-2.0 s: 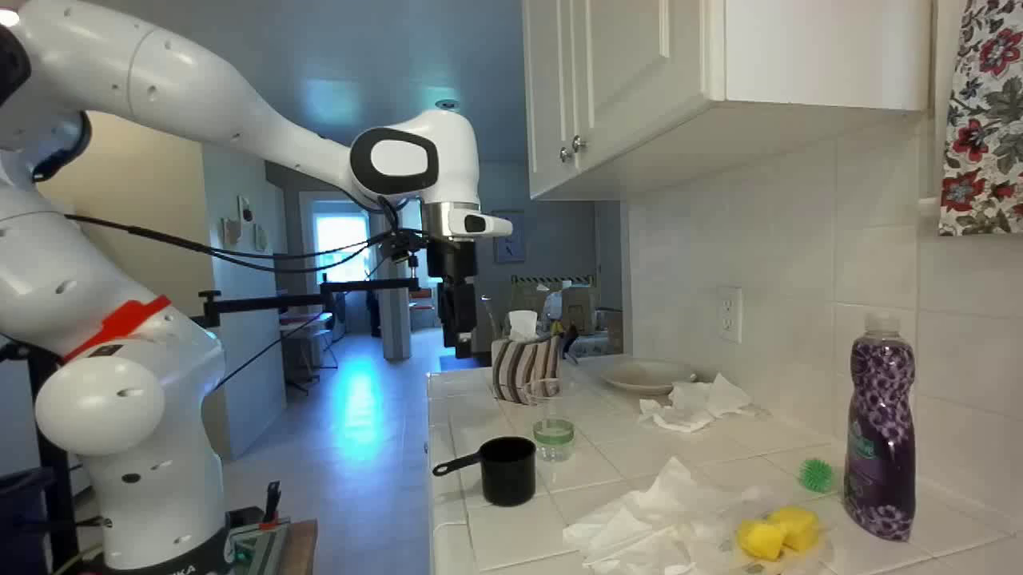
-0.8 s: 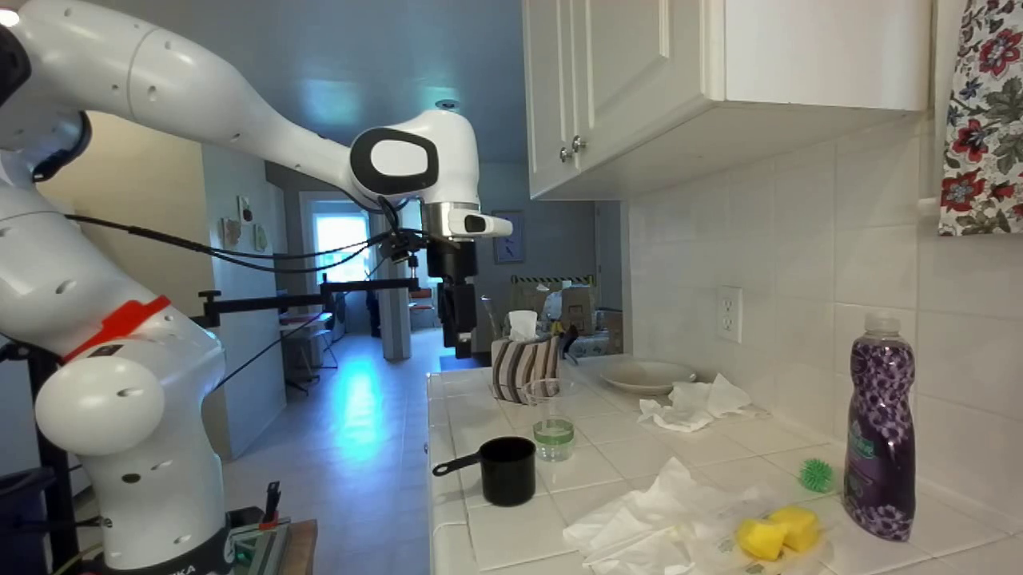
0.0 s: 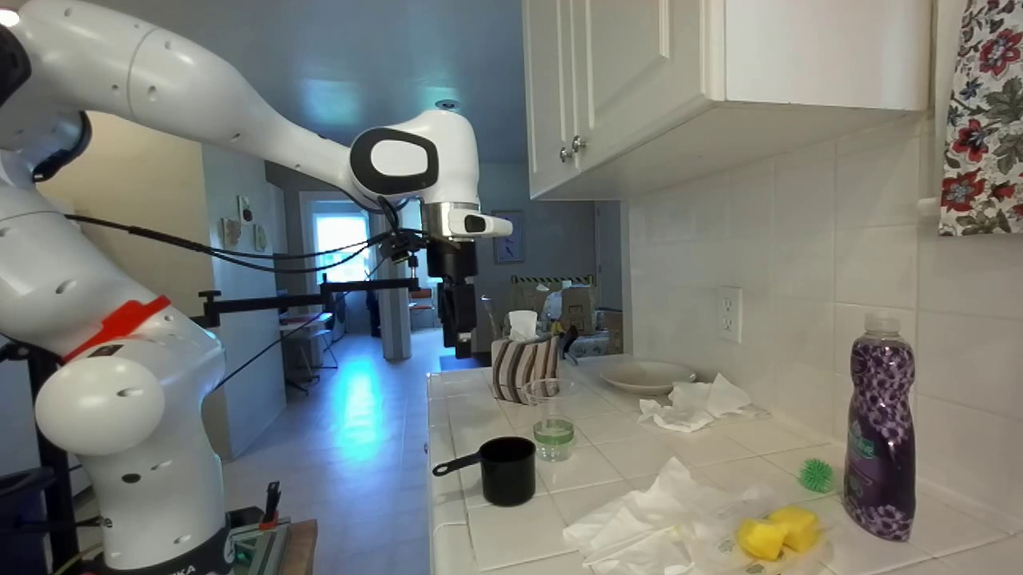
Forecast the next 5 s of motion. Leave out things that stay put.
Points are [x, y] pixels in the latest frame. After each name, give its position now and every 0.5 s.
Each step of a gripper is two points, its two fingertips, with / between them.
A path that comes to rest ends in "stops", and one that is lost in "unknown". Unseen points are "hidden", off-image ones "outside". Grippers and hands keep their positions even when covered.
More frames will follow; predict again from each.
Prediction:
gripper: [465, 357]/[453, 347] [480, 351]/[467, 341] [505, 355]/[486, 345] [527, 358]/[505, 349] [554, 371]/[526, 360] [554, 369]/[526, 358] [576, 379]/[543, 370] [602, 384]/[561, 374] [605, 393]/[561, 376] [604, 407]/[563, 388] [594, 410]/[578, 402]

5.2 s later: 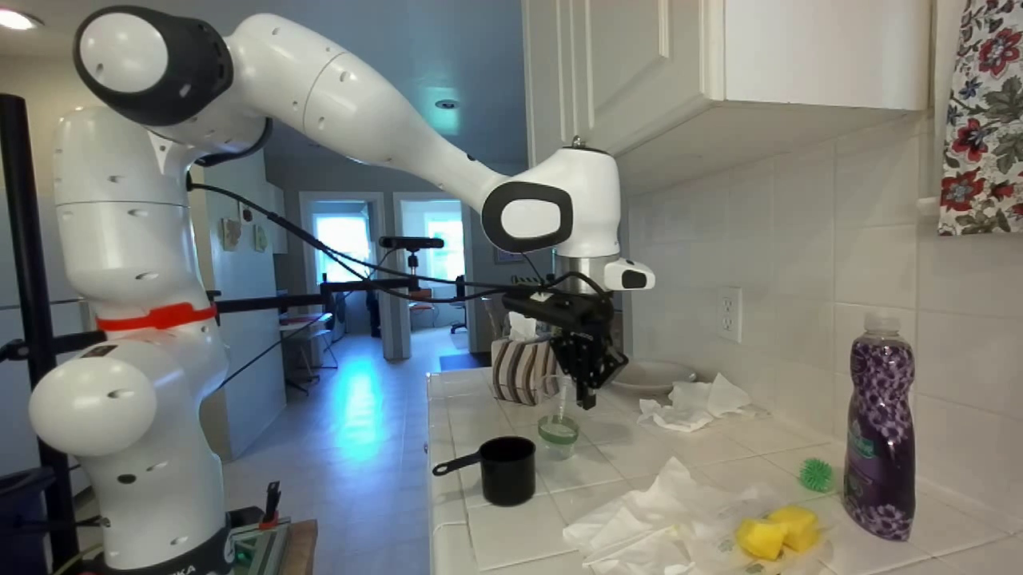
clear glass with green band: [558, 417] [567, 423] [576, 428] [583, 435] [582, 442] [577, 447] [578, 447] [578, 446] [577, 447] [569, 452] [569, 452]
gripper: [590, 408]/[585, 406] [591, 404]/[587, 402] [599, 408]/[595, 407] [608, 408]/[604, 407] [602, 412]/[598, 411] [602, 411]/[598, 410] [611, 414]/[608, 413] [602, 413]/[599, 411] [588, 425]/[585, 423] [587, 438]/[573, 424] [593, 436]/[559, 404]

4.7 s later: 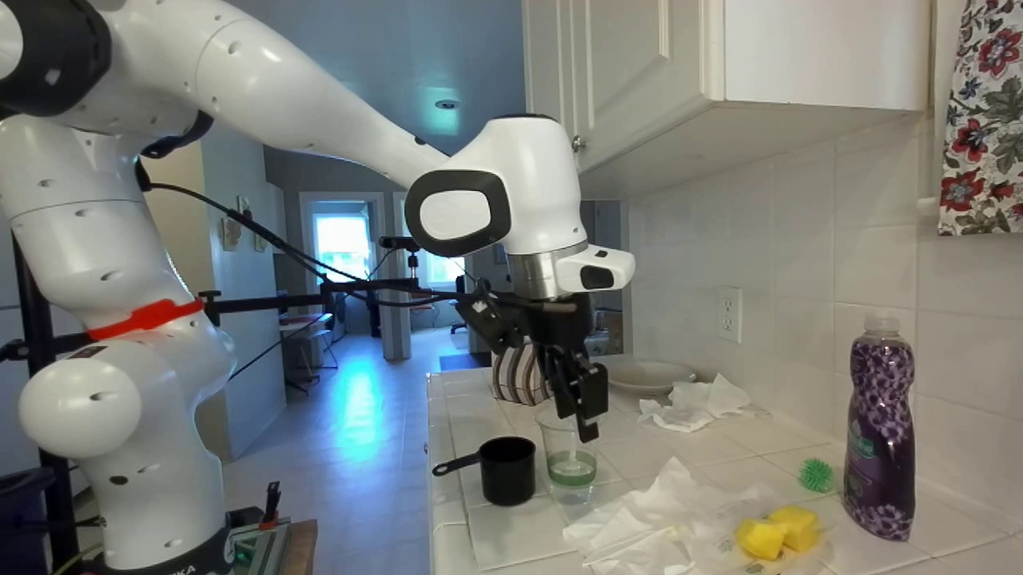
clear glass with green band: [569, 452] [569, 452] [569, 452] [563, 455] [572, 458] [556, 473] [534, 471] [510, 456] [505, 449] [514, 444] [520, 439]
gripper: [589, 439]/[568, 419] [591, 436]/[557, 403] [585, 450]/[562, 424] [581, 454]/[577, 448] [587, 443]/[585, 440] [572, 440]/[569, 438] [551, 434]/[548, 432] [532, 424]/[529, 423] [527, 410]/[525, 409] [536, 400]/[534, 400] [540, 397]/[537, 398]

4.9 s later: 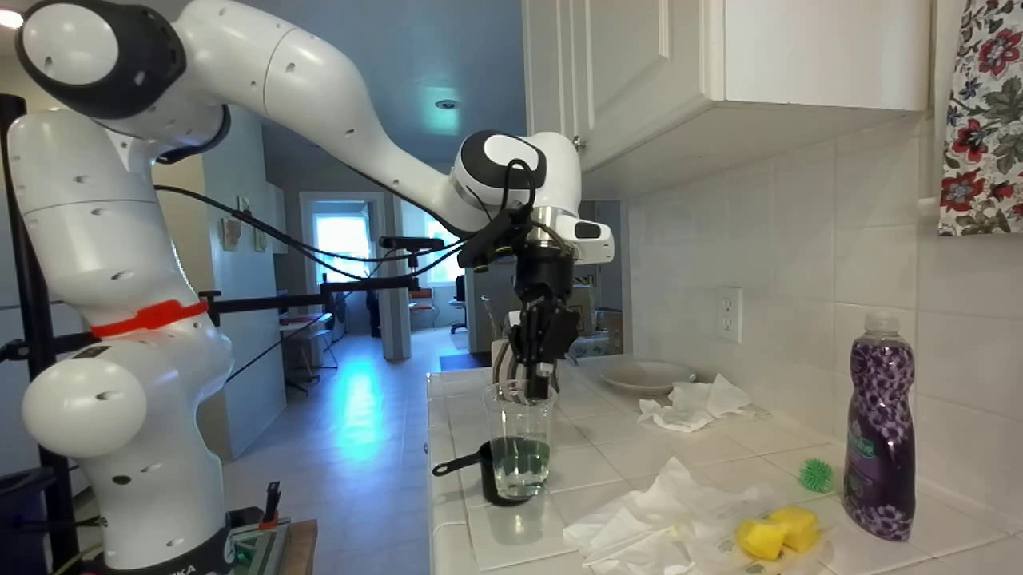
clear glass with green band: [521, 439] [515, 441] [508, 442] [502, 444] [503, 440] [495, 440] [485, 440] [488, 429] [494, 422] stops
gripper: [540, 397]/[537, 398] [539, 398]/[537, 398] [532, 403]/[530, 403] [524, 401]/[521, 402] [527, 396]/[524, 397] [522, 395]/[519, 396] [514, 394]/[512, 396] [517, 387]/[514, 389] [526, 380]/[523, 382] stops

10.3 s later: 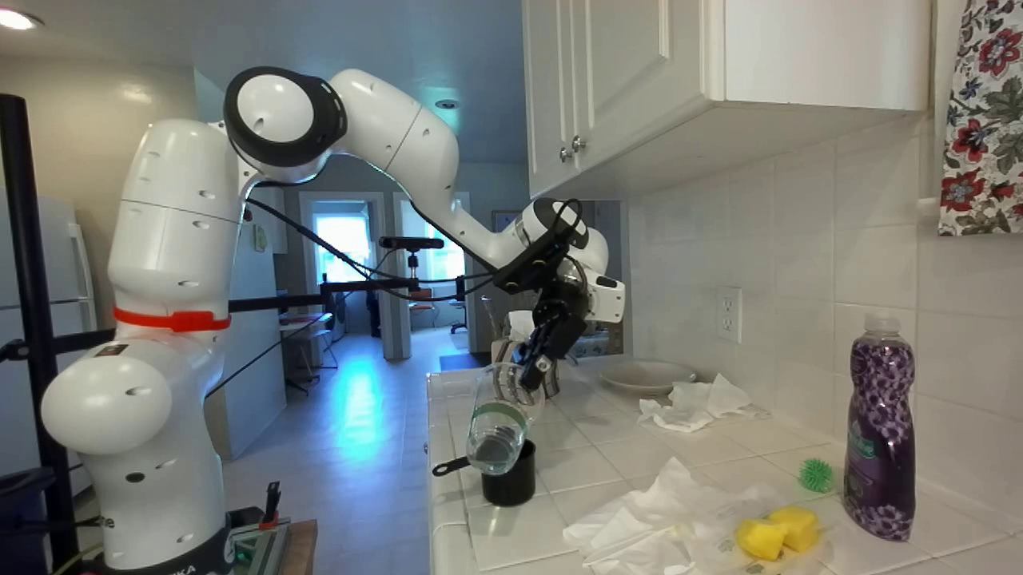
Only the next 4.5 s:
clear glass with green band: [502, 418] [499, 415] [496, 411] [494, 410] [491, 408] [491, 406] [491, 403] stops

